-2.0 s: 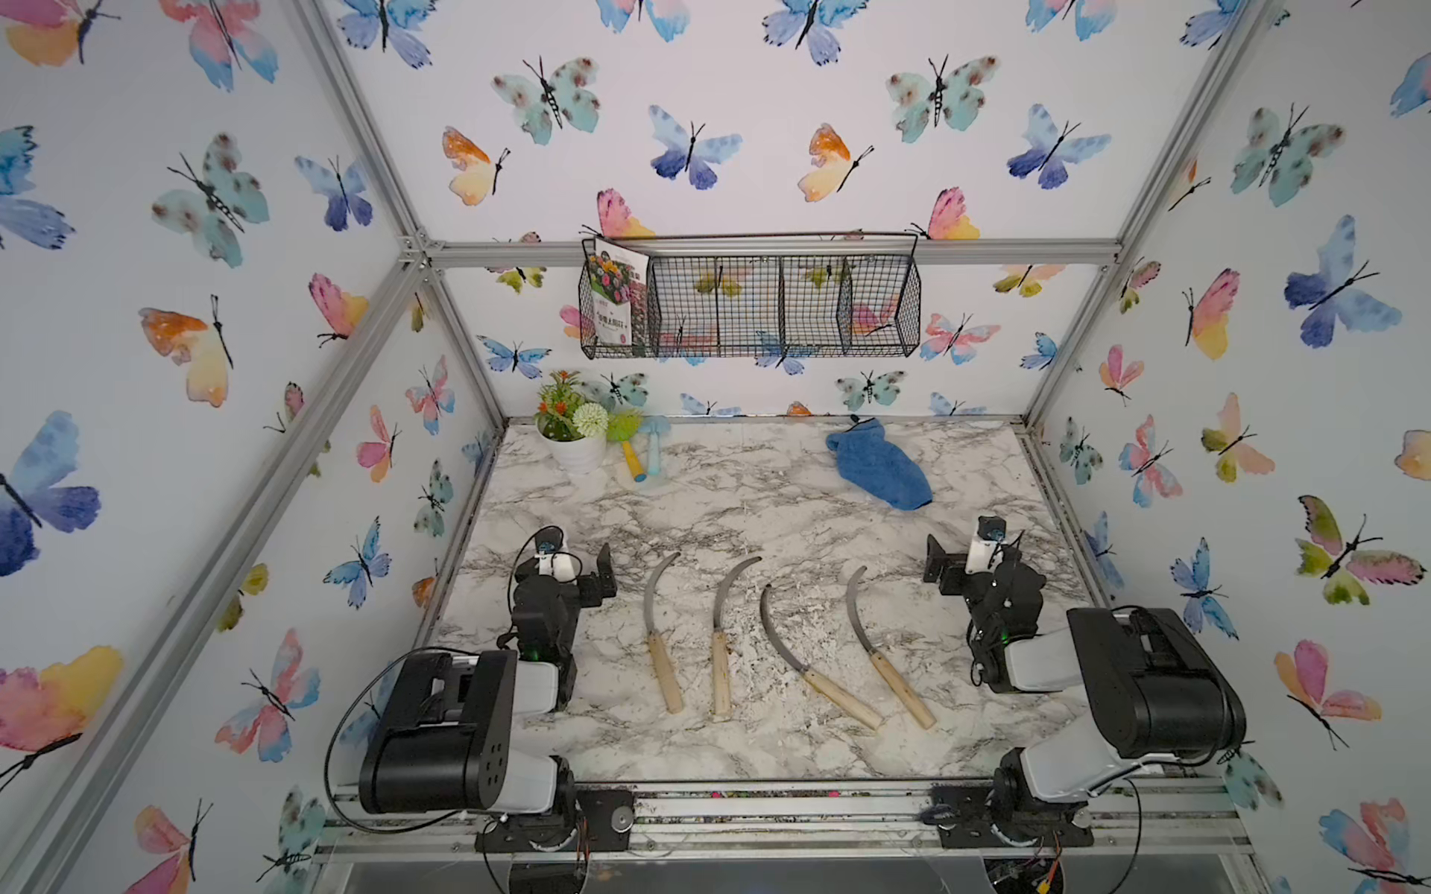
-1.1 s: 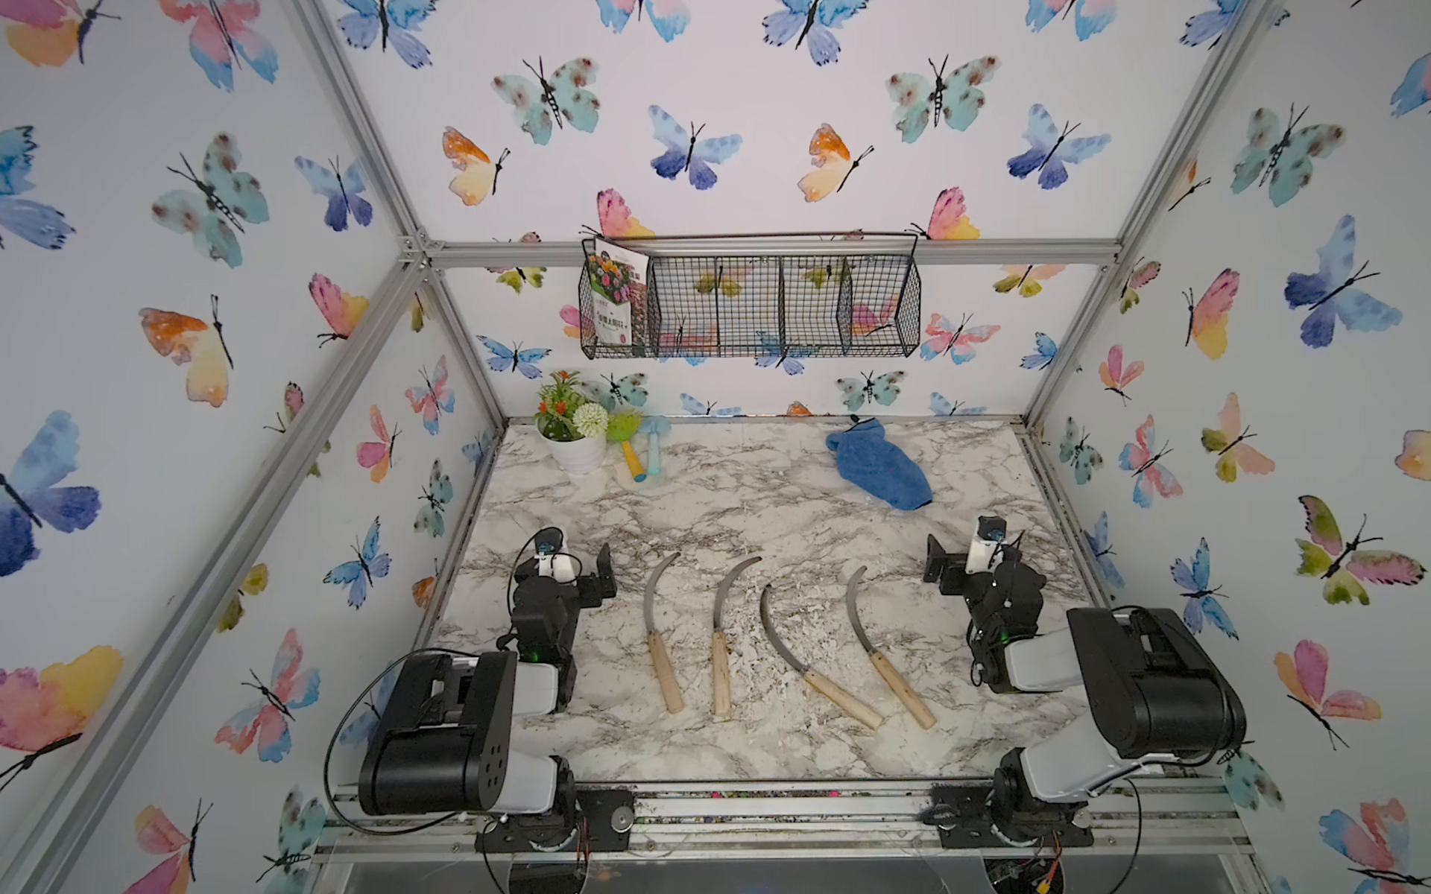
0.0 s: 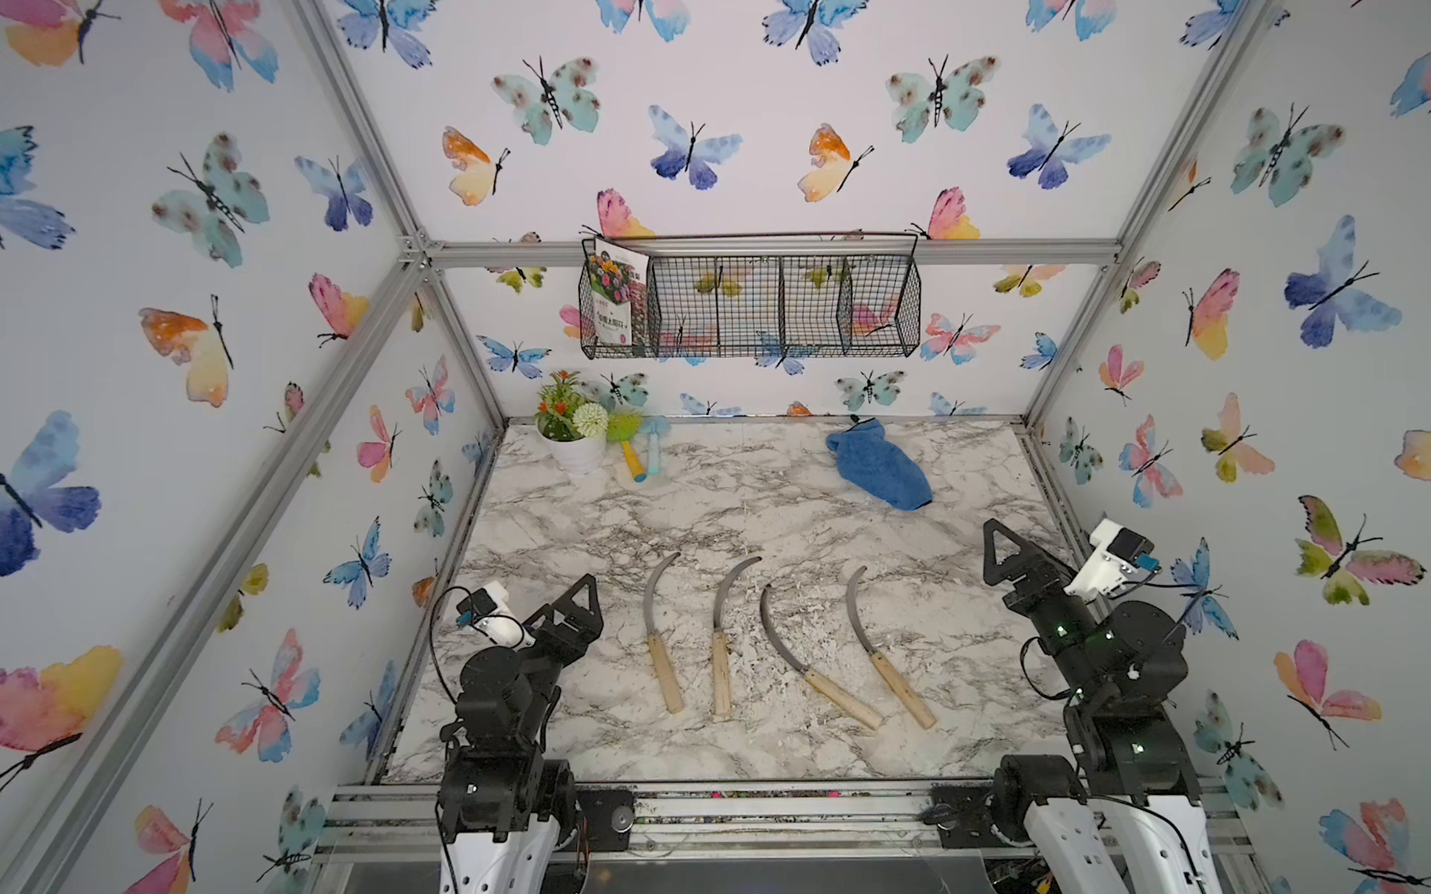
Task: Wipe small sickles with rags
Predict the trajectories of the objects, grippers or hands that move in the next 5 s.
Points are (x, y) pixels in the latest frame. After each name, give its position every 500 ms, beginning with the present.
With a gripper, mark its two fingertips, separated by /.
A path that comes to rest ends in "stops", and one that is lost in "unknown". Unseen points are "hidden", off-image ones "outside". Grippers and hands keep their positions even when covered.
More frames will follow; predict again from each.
blue rag: (879, 465) (879, 465) (879, 465) (879, 465) (879, 465) (879, 472) (892, 484) (907, 505) (903, 539) (898, 572) (897, 586)
robot's left gripper: (554, 605)/(593, 578) (567, 608)/(605, 577) (597, 608)/(650, 588) (562, 616)/(619, 590) (566, 618)/(624, 592) (566, 616)/(623, 590) (566, 616)/(624, 590) (572, 617)/(629, 594) (631, 643)/(684, 630) (626, 676)/(674, 658) (640, 682)/(679, 668)
robot's right gripper: (989, 521)/(1025, 542) (917, 540)/(956, 561) (883, 537)/(937, 554) (852, 442)/(896, 456) (835, 445)/(876, 454) (846, 452)/(872, 456) (864, 479)/(869, 480) (910, 491)/(915, 492) (899, 548)/(903, 548) (887, 566)/(890, 565) (887, 569)/(890, 569)

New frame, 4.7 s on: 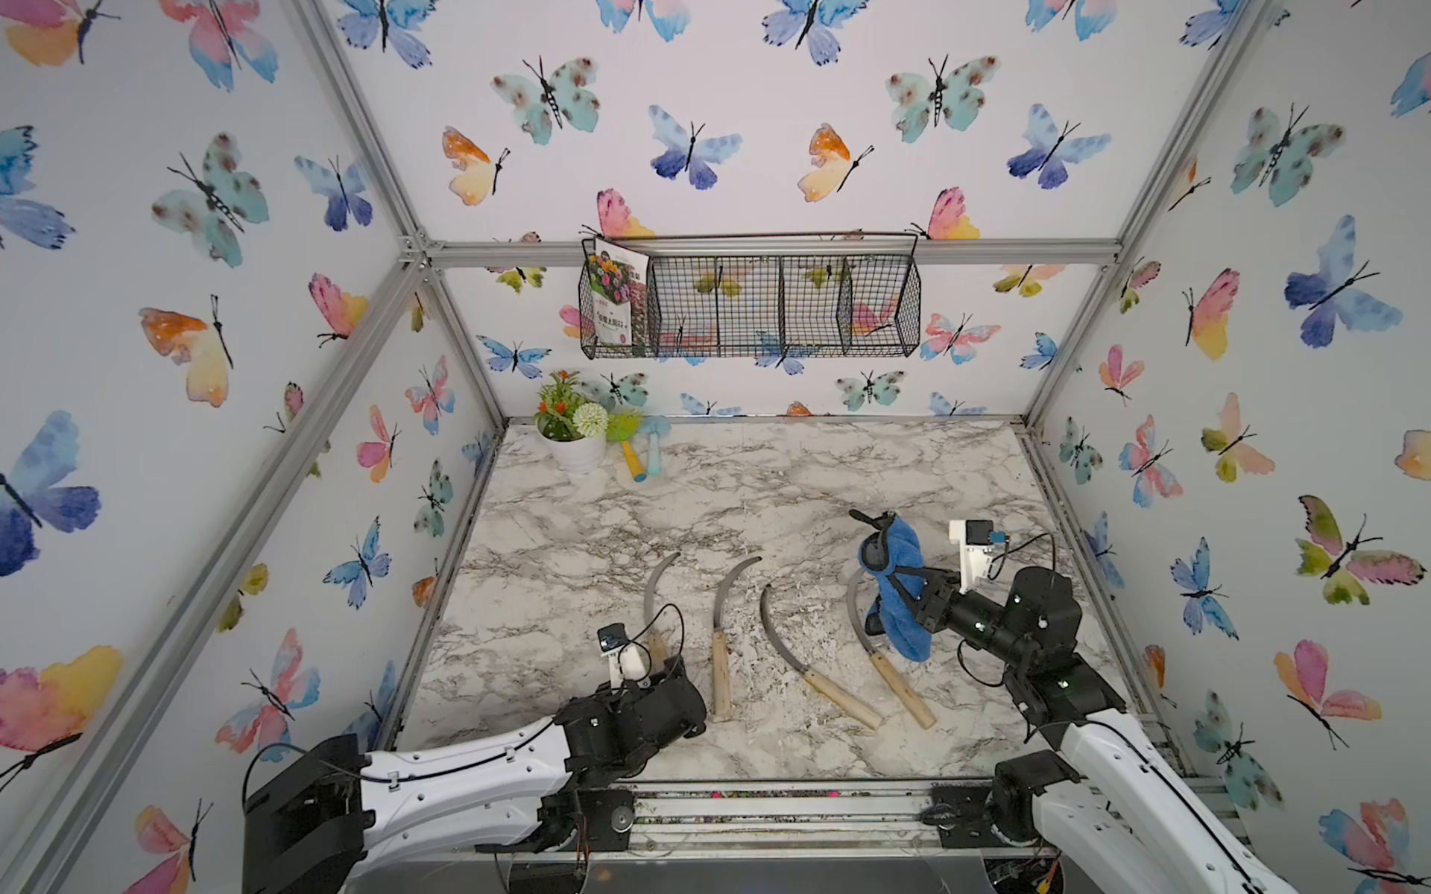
blue rag: (897, 586) (897, 586) (897, 587) (897, 589) (897, 591) (899, 592) (899, 595) (899, 598) (899, 599) (901, 601) (912, 523)
small sickle with wooden handle: (660, 639) (653, 627) (647, 615) (649, 605) (655, 599) (655, 599) (658, 599) (660, 599) (662, 596) (702, 554) (765, 496)
robot's left gripper: (633, 678)/(679, 661) (648, 680)/(679, 668) (651, 666)/(663, 661) (651, 624)/(668, 621) (640, 623)/(690, 615) (638, 657)/(684, 643) (638, 660)/(665, 650) (648, 661)/(671, 655) (653, 657)/(666, 653) (680, 616)/(694, 615) (722, 551)/(735, 556)
robot's right gripper: (888, 568)/(891, 568) (888, 569)/(892, 569) (892, 570)/(895, 570) (890, 571)/(894, 571) (890, 571)/(893, 571) (890, 574)/(893, 574) (890, 575)/(893, 575) (889, 577)/(892, 577) (889, 579)/(892, 579) (891, 579)/(894, 580) (899, 498)/(903, 499)

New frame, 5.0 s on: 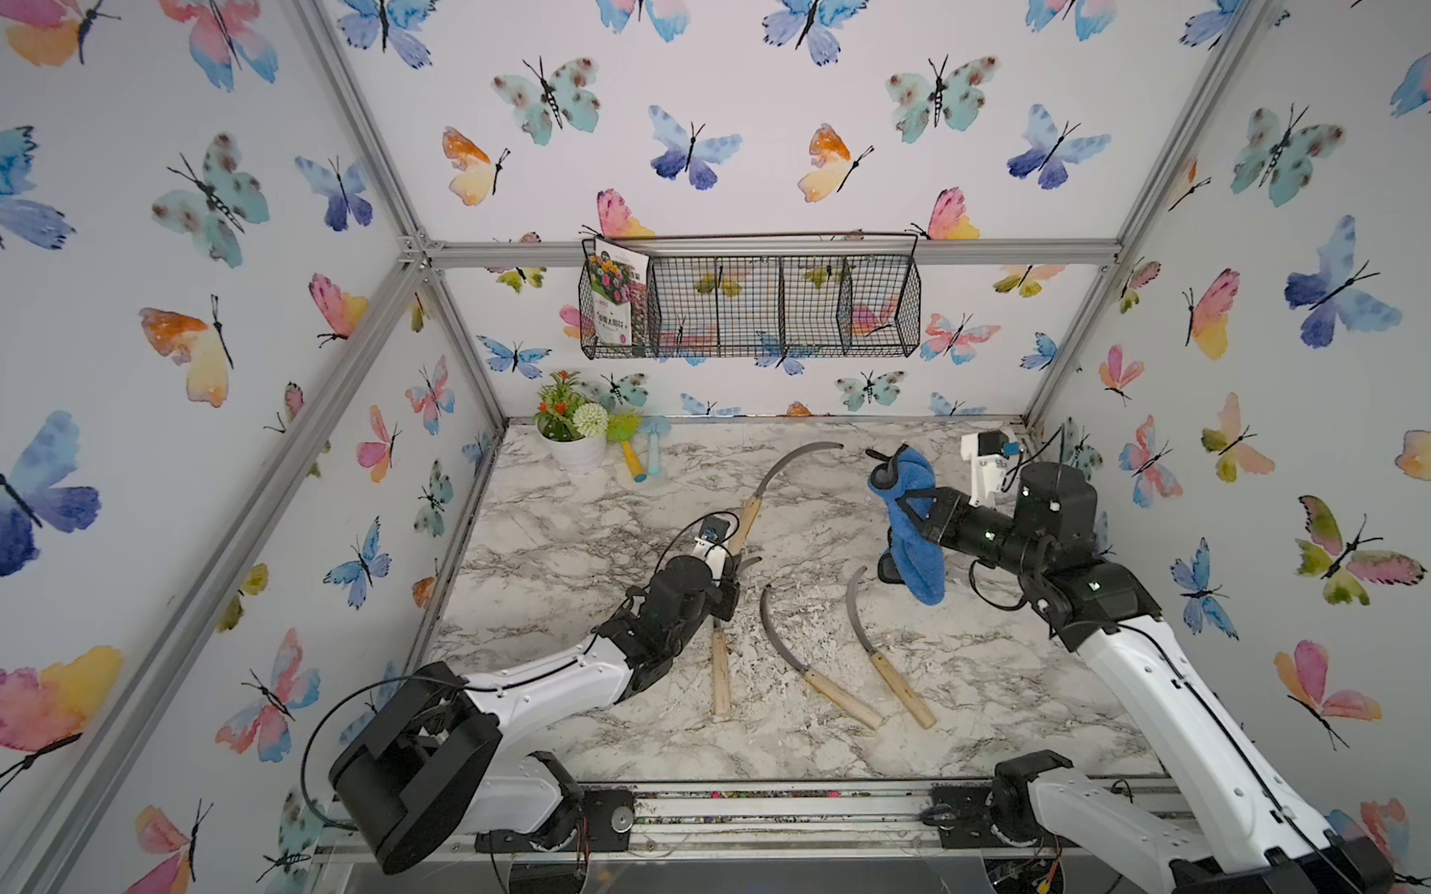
blue rag: (912, 523) (863, 534) (821, 544) (815, 550) (803, 556) (792, 561) (807, 561) (803, 561) (799, 561) (783, 563) (779, 561)
small sickle with wooden handle: (765, 496) (790, 525) (808, 548) (801, 550) (793, 553) (791, 559) (802, 567) (796, 563) (791, 560) stops
robot's left gripper: (722, 551)/(735, 556) (773, 558)/(783, 565) (772, 576)/(782, 584) (771, 580)/(781, 588) (756, 563)/(765, 571) (756, 567)/(764, 574) (751, 573)/(760, 582) (751, 570)/(760, 578) stops
robot's right gripper: (899, 498)/(903, 499) (817, 490)/(822, 491) (802, 532)/(807, 532) (797, 539)/(802, 539) (784, 534)/(789, 535) (745, 547)/(749, 546) (791, 541)/(795, 541) (744, 547)/(749, 546) (772, 542)/(777, 542) (751, 549)/(755, 548) (768, 540)/(773, 539)

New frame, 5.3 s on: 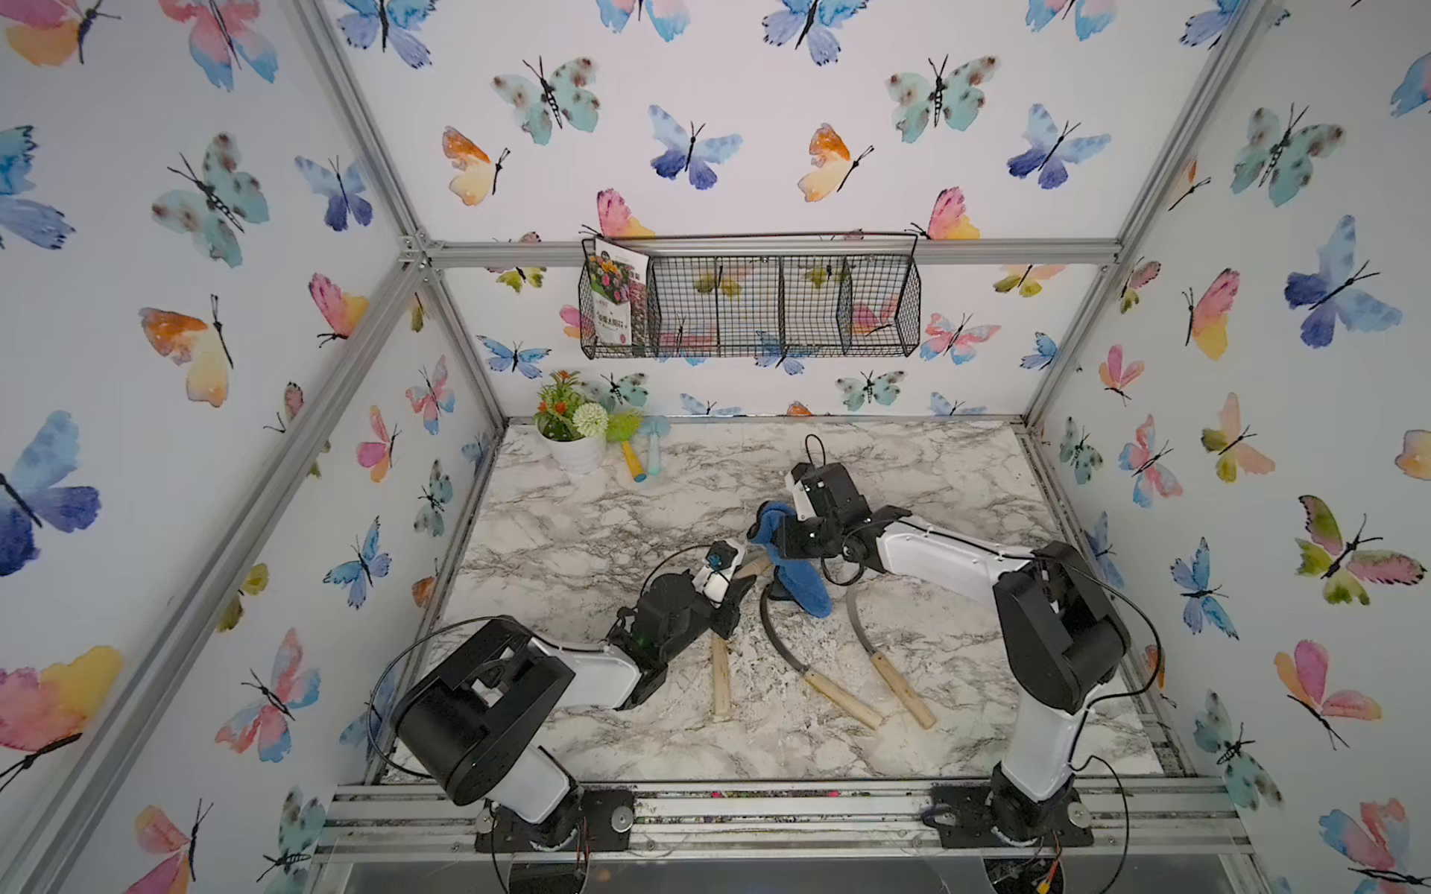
blue rag: (791, 559) (786, 561) (769, 565) (774, 562) (789, 559) (862, 527) (890, 527) (880, 541) (877, 542) (855, 537) (813, 538)
robot's right gripper: (771, 539)/(776, 539) (755, 546)/(760, 546) (758, 546)/(762, 545) (746, 546)/(751, 545) (779, 536)/(784, 536) (862, 494)/(867, 495) (875, 489)/(880, 489) (861, 514)/(866, 514) (855, 524)/(860, 524) (823, 517)/(828, 517) (797, 519)/(802, 520)

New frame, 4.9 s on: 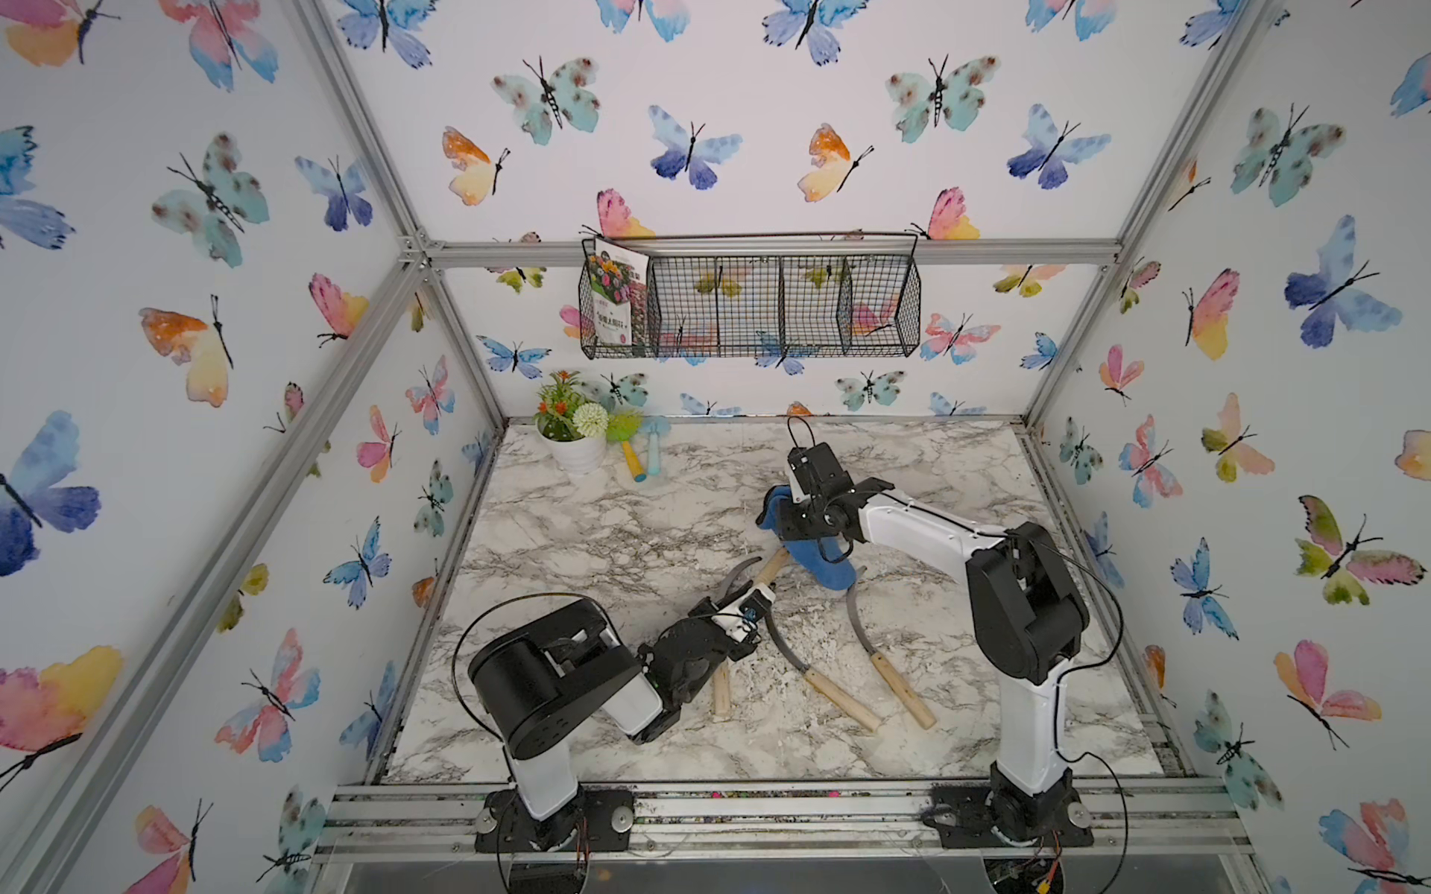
blue rag: (805, 539) (847, 536) (808, 542) (841, 535) (822, 540) (839, 536) (837, 539) (823, 544) (851, 534) (859, 523) (863, 483)
small sickle with wooden handle: (785, 557) (789, 554) (785, 558) (789, 555) (789, 556) (789, 558) (789, 560) (791, 561) (787, 555) (752, 522) (744, 523)
robot's left gripper: (753, 585)/(762, 594) (755, 586)/(763, 595) (754, 586)/(763, 595) (754, 586)/(763, 595) (753, 587)/(761, 596) (752, 588)/(761, 597) (754, 588)/(762, 598) (753, 588)/(762, 597) (754, 589)/(763, 598) (731, 573)/(741, 581) (697, 547)/(707, 550)
robot's right gripper: (784, 522)/(788, 521) (845, 523)/(850, 523) (783, 524)/(788, 524) (838, 522)/(843, 523) (810, 522)/(815, 523) (812, 525)/(817, 525) (837, 526)/(841, 527) (779, 528)/(784, 528) (849, 527)/(853, 528) (850, 530)/(855, 531) (856, 451)/(861, 452)

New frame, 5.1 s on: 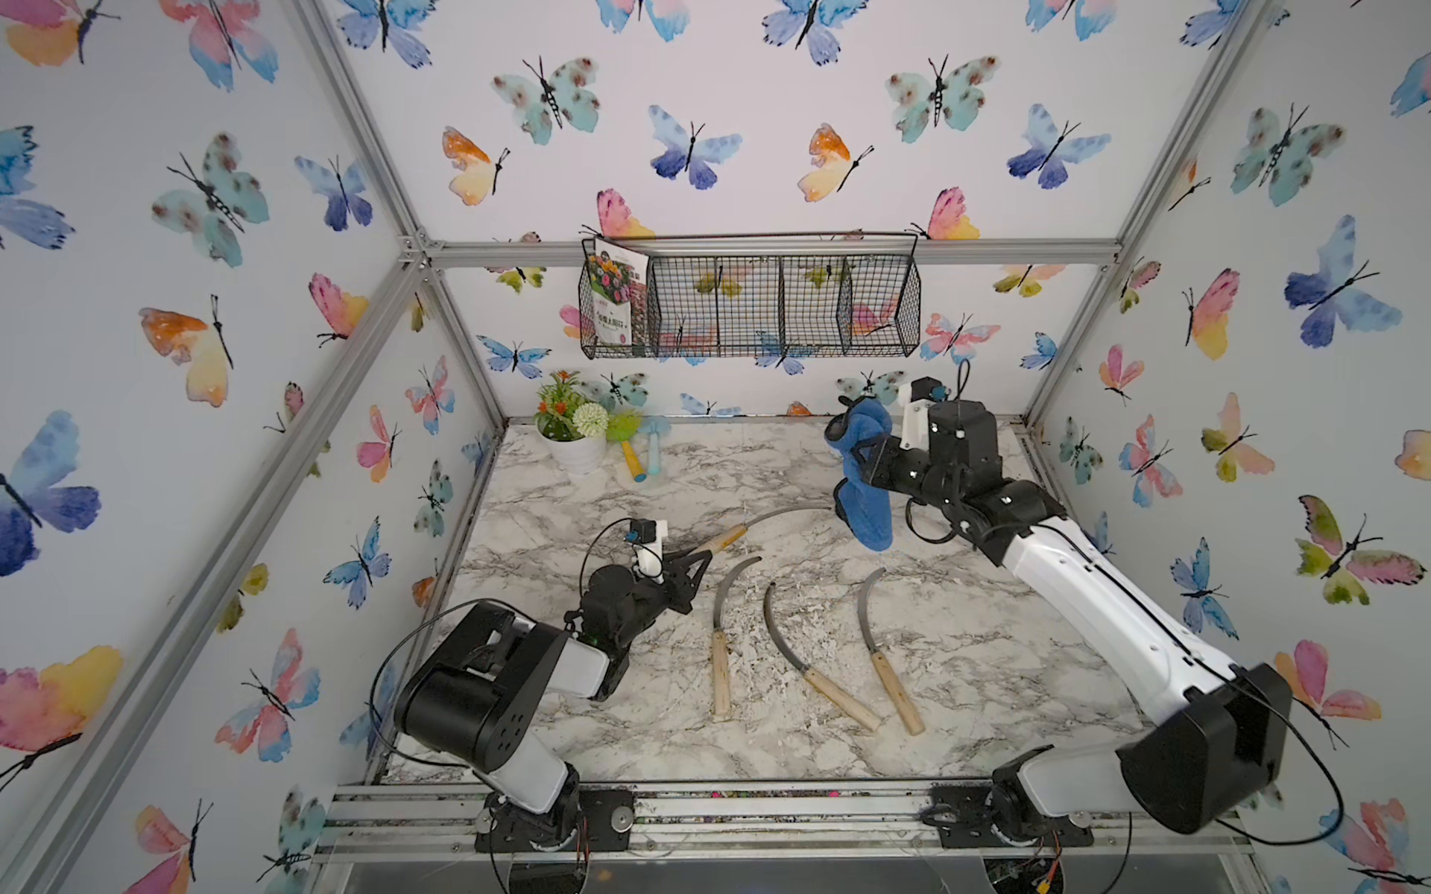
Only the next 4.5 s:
blue rag: (863, 472) (872, 526) (829, 545) (801, 560) (801, 582) (803, 585) (806, 588) (809, 584) (812, 574) (815, 564)
small sickle with wooden handle: (749, 530) (747, 523) (741, 514) (751, 523) (775, 545) (801, 539) (826, 534) (834, 523) (827, 507) (820, 490)
robot's left gripper: (698, 551)/(707, 553) (694, 562)/(699, 562) (680, 510)/(689, 509) (676, 553)/(684, 549) (718, 569)/(728, 569) (738, 562)/(747, 564) (770, 564)/(779, 567) (795, 567)/(804, 570) (783, 570)/(792, 573) (782, 558)/(792, 560)
robot's right gripper: (858, 447)/(863, 448) (881, 526)/(885, 527) (807, 510)/(812, 510) (792, 551)/(796, 550) (779, 568)/(783, 566) (769, 559)/(773, 557) (772, 565)/(776, 564) (789, 576)/(794, 574) (802, 557)/(807, 556) (793, 532)/(798, 531)

